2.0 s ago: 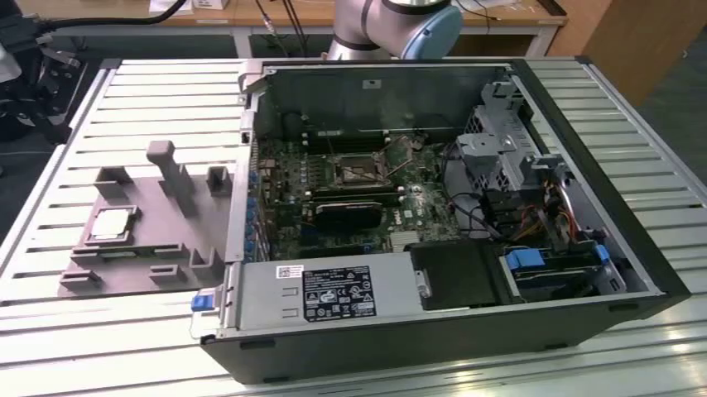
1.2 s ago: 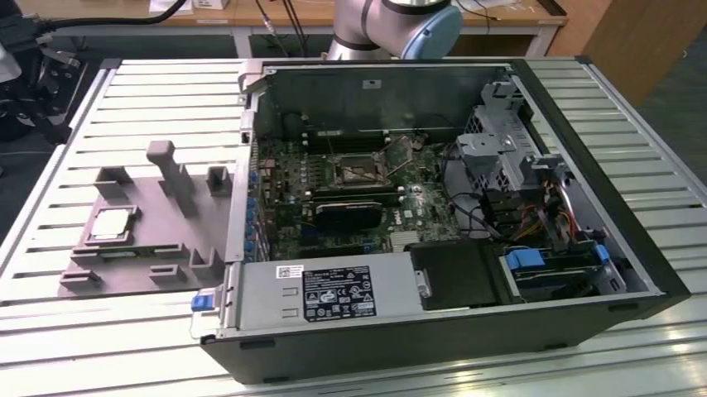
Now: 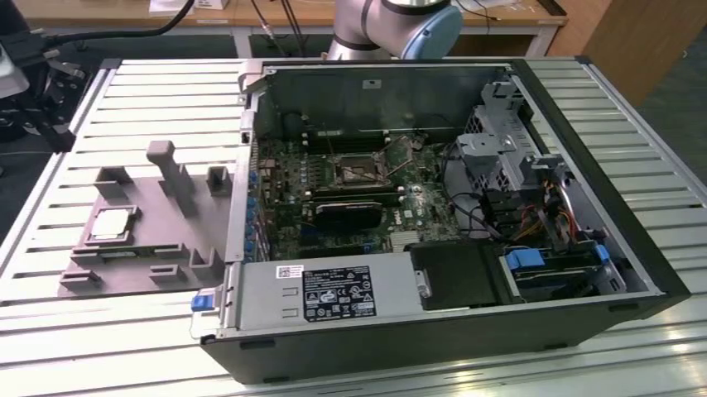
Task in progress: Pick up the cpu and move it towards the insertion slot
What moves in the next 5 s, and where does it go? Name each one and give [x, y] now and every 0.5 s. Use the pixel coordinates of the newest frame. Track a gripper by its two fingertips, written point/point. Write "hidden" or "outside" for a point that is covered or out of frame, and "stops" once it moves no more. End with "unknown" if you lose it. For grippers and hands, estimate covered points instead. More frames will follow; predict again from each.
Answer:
gripper: [73, 151]/[73, 151] [76, 156]/[76, 156] [79, 162]/[79, 162] [82, 167]/[82, 167] [85, 172]/[85, 172] [88, 177]/[88, 177] [91, 182]/[91, 182] [93, 186]/[93, 186] [96, 189]/[96, 189] [99, 193]/[99, 193] [102, 197]/[102, 197]

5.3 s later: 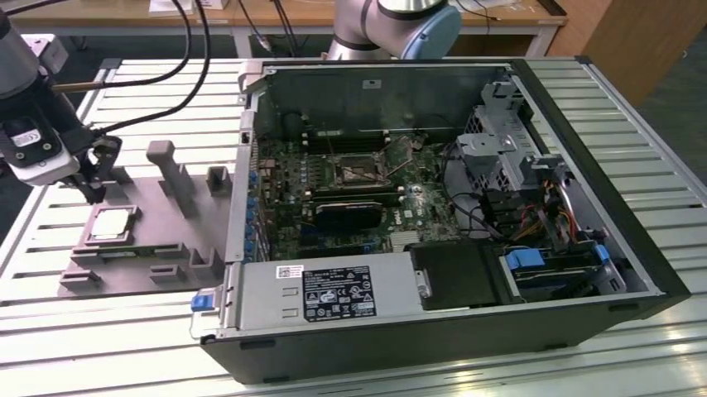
gripper: [103, 200]/[103, 200] [106, 204]/[106, 204] [107, 208]/[107, 208] [108, 211]/[107, 211] [108, 213]/[108, 213] [109, 217]/[109, 217] [110, 220]/[110, 220] [110, 222]/[110, 222] stops

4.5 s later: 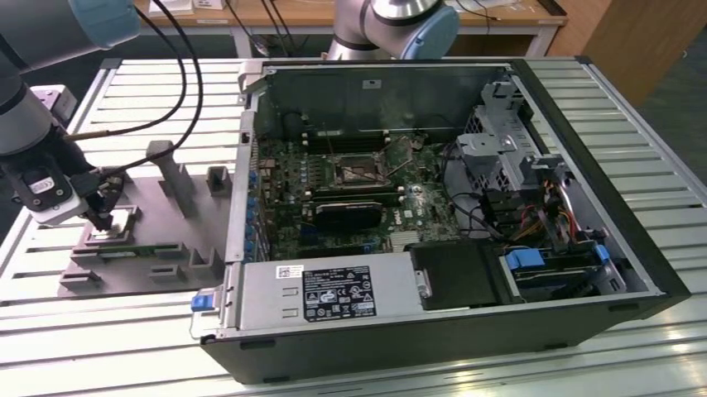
gripper: [110, 226]/[110, 226] [110, 226]/[110, 226] [114, 226]/[107, 226] [122, 225]/[99, 227] [127, 223]/[91, 227] [130, 223]/[89, 226] [132, 223]/[92, 227] stops

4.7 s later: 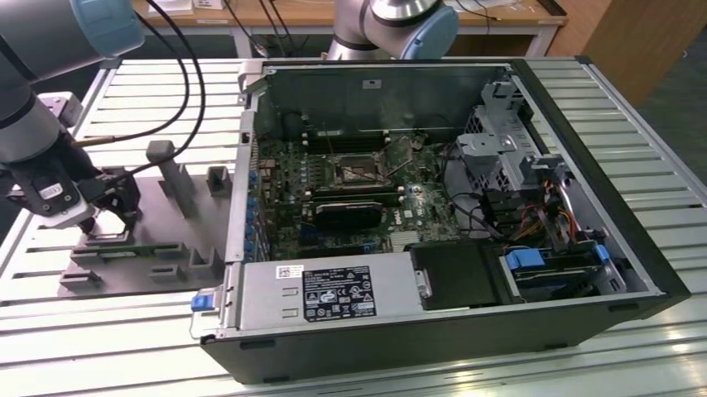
square silver CPU: [109, 224] [109, 224] [110, 224] [110, 224] [110, 223] [108, 220] [105, 217] [100, 212] [95, 206] [91, 200] [86, 194]
gripper: [135, 224]/[96, 228] [135, 225]/[96, 228] [134, 225]/[98, 228] [132, 226]/[101, 228] [132, 225]/[100, 228] [129, 222]/[98, 225] [127, 219]/[94, 221] [123, 214]/[90, 217] [119, 209]/[86, 212] [116, 204]/[82, 207] [111, 197]/[76, 200]

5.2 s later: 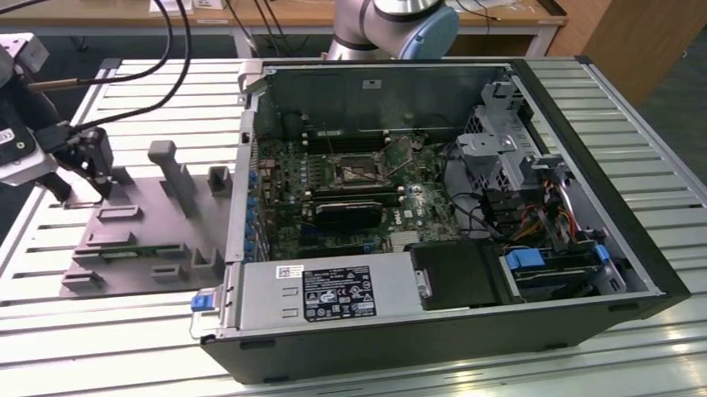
square silver CPU: [84, 192] [77, 184] [72, 176] [66, 167] [59, 158] [53, 149] [46, 141] [40, 132] [33, 124] [35, 124] [55, 123]
gripper: [109, 194]/[74, 197] [104, 186]/[67, 189] [99, 178]/[62, 181] [94, 170]/[56, 173] [89, 161]/[50, 165] [82, 152]/[42, 156] [76, 142]/[35, 146] [69, 132]/[27, 136] [66, 126]/[22, 130] [69, 126]/[25, 130] [86, 126]/[43, 130]

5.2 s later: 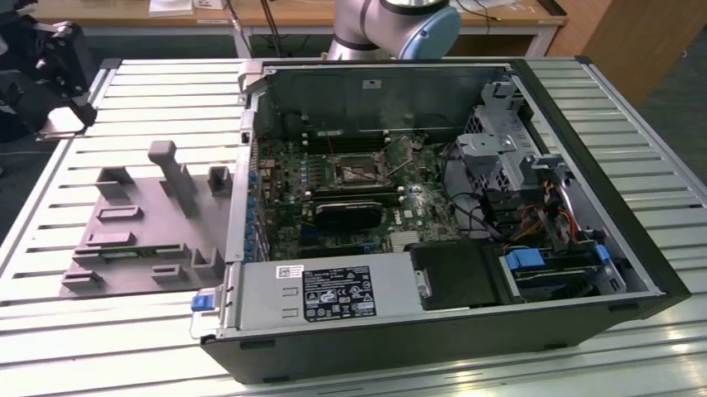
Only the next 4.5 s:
square silver CPU: [63, 122] [81, 121] [103, 120] [124, 119] [143, 119] [162, 118] [184, 118] [206, 117] [228, 116] [250, 115]
gripper: [94, 125]/[51, 130] [113, 125]/[70, 129] [132, 124]/[90, 128] [153, 124]/[112, 128] [174, 123]/[133, 127] [196, 123]/[156, 127] [218, 122]/[177, 126] [239, 121]/[199, 125] [260, 121]/[220, 125] [280, 120]/[241, 124]

